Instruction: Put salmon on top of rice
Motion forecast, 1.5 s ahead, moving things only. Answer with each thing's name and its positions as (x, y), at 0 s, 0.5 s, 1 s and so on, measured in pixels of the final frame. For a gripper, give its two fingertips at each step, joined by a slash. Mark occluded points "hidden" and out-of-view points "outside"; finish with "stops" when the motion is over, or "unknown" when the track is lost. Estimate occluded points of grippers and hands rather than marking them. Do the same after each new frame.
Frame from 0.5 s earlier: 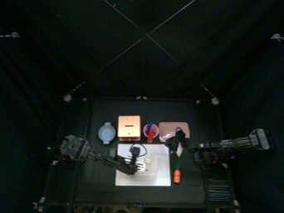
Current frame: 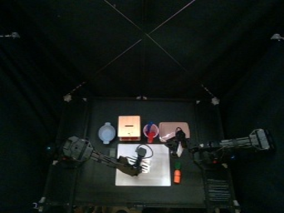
robot's left gripper: (139, 164)/(145, 166) (143, 161)/(149, 164) (144, 159)/(151, 162) (146, 160)/(152, 163)

